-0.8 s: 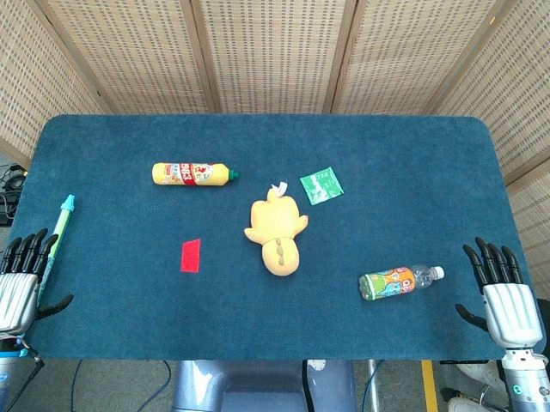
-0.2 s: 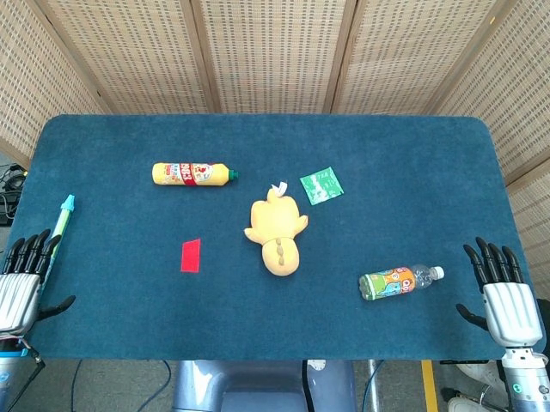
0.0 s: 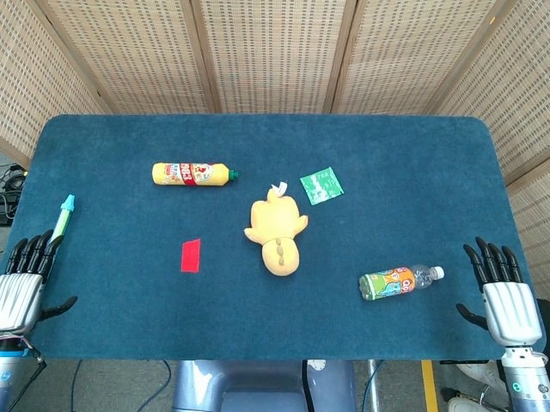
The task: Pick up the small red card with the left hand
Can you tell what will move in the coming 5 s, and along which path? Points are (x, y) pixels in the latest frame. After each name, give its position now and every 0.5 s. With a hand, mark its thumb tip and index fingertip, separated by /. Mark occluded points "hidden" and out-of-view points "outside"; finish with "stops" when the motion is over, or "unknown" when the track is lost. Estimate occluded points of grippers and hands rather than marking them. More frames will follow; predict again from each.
left hand: (77, 298)/(63, 236) (89, 298)/(78, 236) (136, 273)/(137, 222) (174, 269)/(182, 221) (187, 273)/(198, 227) (188, 275)/(199, 230) (190, 272)/(202, 231) (189, 266)/(202, 226) (188, 265)/(196, 239) (187, 266)/(191, 254) (188, 269)/(191, 258)

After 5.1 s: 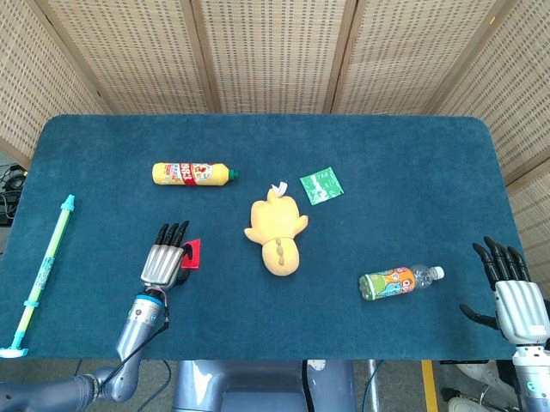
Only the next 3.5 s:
small red card: (191, 254) (191, 254) (191, 253) (190, 245) (179, 215) (192, 243) (202, 273) (208, 291)
left hand: (188, 270)/(191, 258) (190, 269)/(191, 262) (188, 266)/(188, 262) (184, 247)/(184, 243) (173, 222)/(172, 218) (179, 249)/(179, 244) (185, 277)/(185, 273) (188, 294)/(188, 290)

